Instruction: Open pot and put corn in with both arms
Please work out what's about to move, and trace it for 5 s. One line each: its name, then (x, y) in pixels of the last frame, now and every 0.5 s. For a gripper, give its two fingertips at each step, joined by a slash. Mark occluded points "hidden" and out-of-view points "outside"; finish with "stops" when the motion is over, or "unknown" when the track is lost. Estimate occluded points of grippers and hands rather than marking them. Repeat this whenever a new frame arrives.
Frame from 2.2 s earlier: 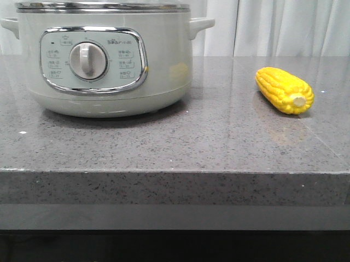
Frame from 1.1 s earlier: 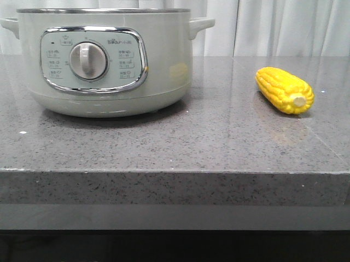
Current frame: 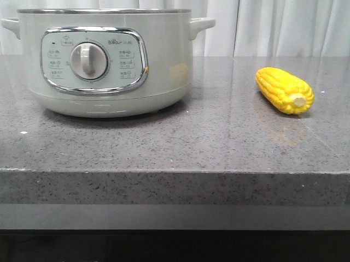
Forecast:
yellow corn cob: (285, 91) (285, 91) (285, 91) (285, 91) (285, 83) hidden (114, 13) hidden hidden hidden hidden
robot's right gripper: outside outside (331, 45)/outside (272, 69)/(309, 75) (275, 76)/(297, 79) outside (125, 2)/(147, 6) (121, 12)/(151, 16) outside outside outside

